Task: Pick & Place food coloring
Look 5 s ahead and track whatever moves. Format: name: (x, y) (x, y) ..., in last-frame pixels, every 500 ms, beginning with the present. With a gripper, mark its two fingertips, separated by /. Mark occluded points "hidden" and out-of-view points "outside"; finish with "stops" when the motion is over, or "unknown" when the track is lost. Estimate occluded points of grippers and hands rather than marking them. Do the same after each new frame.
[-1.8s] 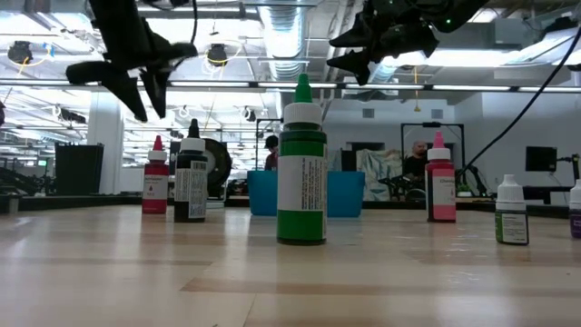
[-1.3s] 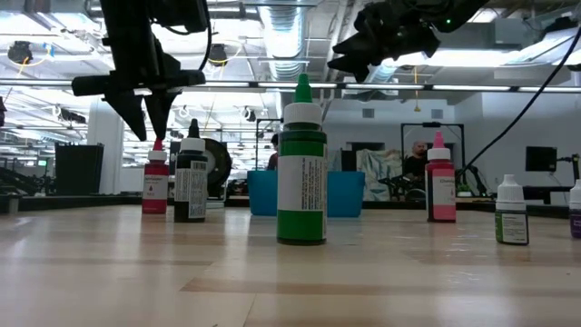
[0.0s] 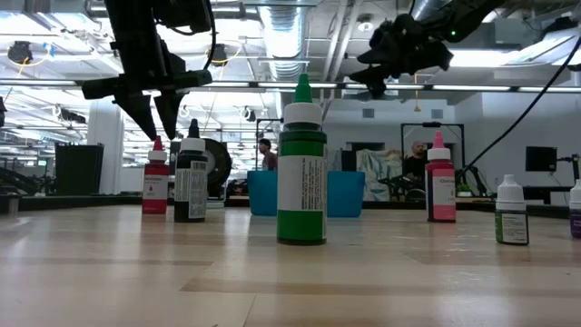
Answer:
red food coloring bottle: (155, 178) (155, 178) (155, 178) (155, 178) (155, 178) (149, 178) (144, 177) (143, 177) (158, 166) (195, 145) (245, 118)
robot's left gripper: (156, 140)/(171, 139) (156, 140)/(171, 139) (156, 140)/(171, 139) (154, 138)/(169, 138) (155, 153)/(169, 155) (145, 160)/(160, 162) (140, 161)/(155, 164) (140, 161)/(152, 163) (159, 147)/(170, 149) (190, 131)/(201, 131) (244, 106)/(253, 102)
robot's right gripper: (356, 61)/(349, 77) (350, 77)/(347, 91) (351, 81)/(355, 88) (375, 86)/(382, 92) (384, 93)/(391, 102) (385, 91)/(393, 99) (385, 91)/(393, 99) (385, 91)/(393, 99) (388, 94)/(396, 101) (402, 91)/(410, 99) (420, 101)/(428, 110)

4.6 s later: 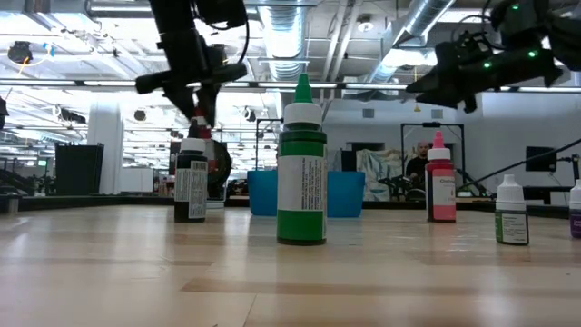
red food coloring bottle: (203, 141) (255, 112) (275, 109) hidden hidden hidden hidden hidden hidden hidden hidden
robot's left gripper: (201, 128)/(211, 127) (249, 100)/(259, 96) (270, 100)/(279, 95) (292, 116)/(300, 114) (309, 123)/(316, 123) (308, 143)/(315, 143) (305, 161)/(313, 163) (303, 162)/(310, 164) (304, 162)/(311, 164) (304, 162)/(313, 164) (309, 149)/(321, 151)
robot's right gripper: (407, 92)/(415, 100) (420, 108)/(428, 117) (422, 131)/(429, 139) stops

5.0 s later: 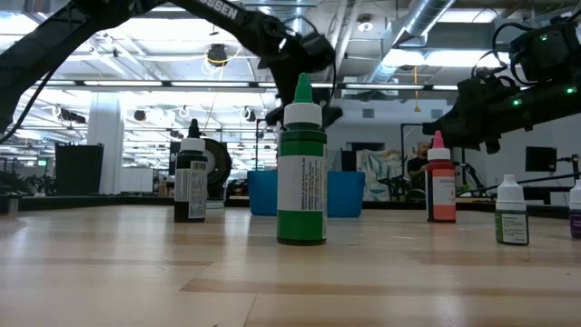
pink food coloring bottle: (440, 181) (440, 181) (440, 181) (440, 181) (440, 181) (440, 181) (440, 181) (440, 181) (439, 181) (438, 181) (431, 166)
robot's left gripper: (309, 149)/(321, 151) (286, 109)/(295, 110) (269, 109)/(278, 110) (275, 79)/(285, 79) (264, 56)/(274, 56) (237, 62)/(248, 55) (202, 70)/(209, 60) (183, 72)/(187, 60) (167, 88)/(169, 74) (159, 89)/(161, 76) (153, 96)/(155, 82)
robot's right gripper: (423, 134)/(431, 142) (423, 134)/(430, 142) (422, 131)/(430, 140) (420, 124)/(425, 129) (434, 127)/(435, 131) (442, 117)/(437, 124) (461, 112)/(453, 124) (457, 151)/(451, 157) (439, 162)/(435, 167) (431, 159)/(428, 164) (424, 151)/(425, 154)

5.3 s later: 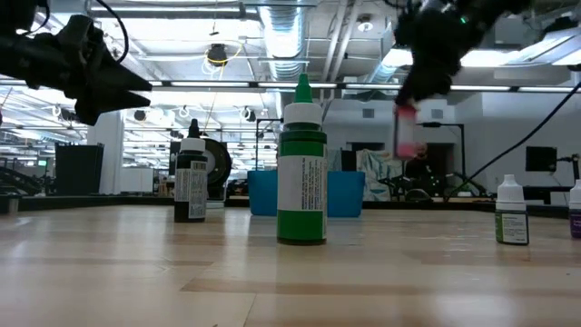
pink food coloring bottle: (405, 124) (373, 75) (342, 119) (326, 149) (320, 166) (320, 174) hidden hidden hidden hidden hidden
robot's right gripper: (396, 104)/(398, 108) (371, 60)/(374, 64) (334, 103)/(338, 105) (315, 140)/(320, 140) (312, 152)/(317, 152) (317, 161)/(323, 161) (310, 173)/(316, 172) (310, 173)/(320, 172) (307, 168)/(319, 167) (304, 149)/(315, 148) (323, 122)/(329, 122)

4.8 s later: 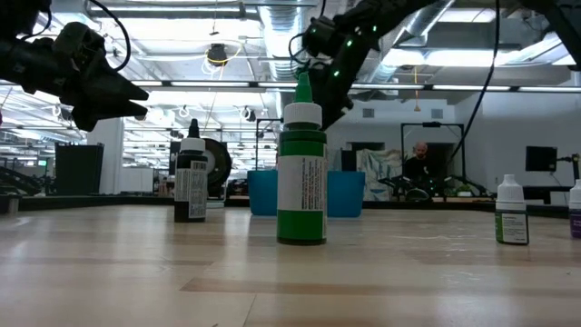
robot's left gripper: (148, 111)/(148, 98) (148, 110)/(148, 98) (148, 111)/(148, 97) (147, 111)/(149, 97) (151, 99)/(152, 81) (154, 61)/(147, 37) (161, 52)/(154, 28) (192, 49)/(189, 24) (203, 57)/(207, 30) (190, 62)/(195, 34) (187, 88)/(199, 69)
robot's right gripper: (309, 135)/(317, 134) (334, 90)/(338, 96) (371, 75)/(375, 85) (404, 71)/(411, 82) (409, 88)/(411, 100) (402, 92)/(400, 108) (410, 70)/(407, 89) (443, 48)/(436, 72) (458, 46)/(449, 70) (460, 43)/(450, 68) (462, 40)/(451, 66)

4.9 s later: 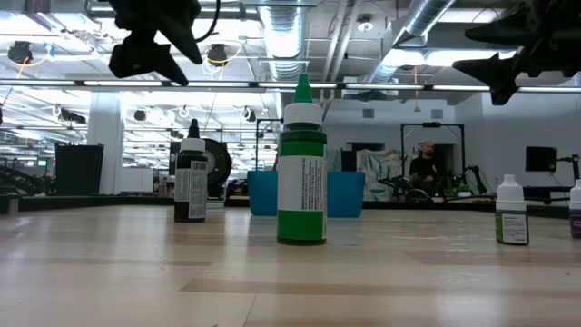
black food coloring bottle: (191, 174) (194, 175) (197, 175) (200, 175) (202, 157) (241, 82) (273, 27) (278, 70) (283, 105) (287, 117) hidden
robot's left gripper: (188, 83)/(200, 64) (186, 130)/(202, 116) (184, 162)/(200, 153) (190, 175)/(203, 170) (199, 153)/(211, 146) (257, 41)/(266, 27) (271, 26)/(280, 14) (274, 67)/(284, 62) (277, 102)/(286, 100) (284, 117)/(294, 115) (286, 143)/(296, 142)
robot's right gripper: (462, 40)/(451, 66) (462, 40)/(451, 66) (461, 41)/(451, 66) (461, 41)/(451, 67) (461, 42)/(451, 67) (461, 44)/(451, 70) (461, 44)/(451, 70) (461, 45)/(451, 70) (460, 52)/(451, 75) (457, 58)/(450, 78) (456, 69)/(451, 88)

